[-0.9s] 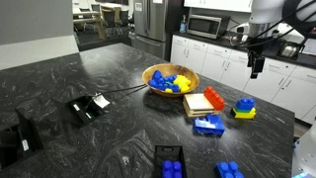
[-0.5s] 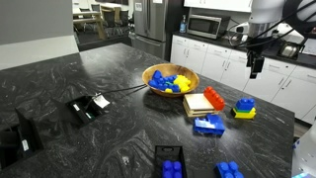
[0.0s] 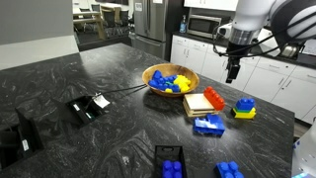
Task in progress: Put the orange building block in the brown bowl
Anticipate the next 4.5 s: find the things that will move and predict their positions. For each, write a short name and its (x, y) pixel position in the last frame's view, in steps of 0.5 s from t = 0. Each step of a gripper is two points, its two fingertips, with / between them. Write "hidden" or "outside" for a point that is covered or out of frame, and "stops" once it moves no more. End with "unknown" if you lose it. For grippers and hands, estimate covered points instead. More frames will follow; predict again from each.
orange building block: (214, 98) (214, 98) (214, 98) (214, 98) (214, 98) (215, 92) (208, 82) (196, 72) (187, 67) (185, 76)
robot gripper: (229, 83)/(234, 78) (220, 86)/(224, 81) (218, 95)/(225, 88) (216, 105)/(227, 95) (214, 105)/(222, 100) (216, 97)/(220, 94) (208, 87)/(212, 84) (197, 76)/(200, 74) (185, 69)/(189, 67) (177, 71)/(181, 68)

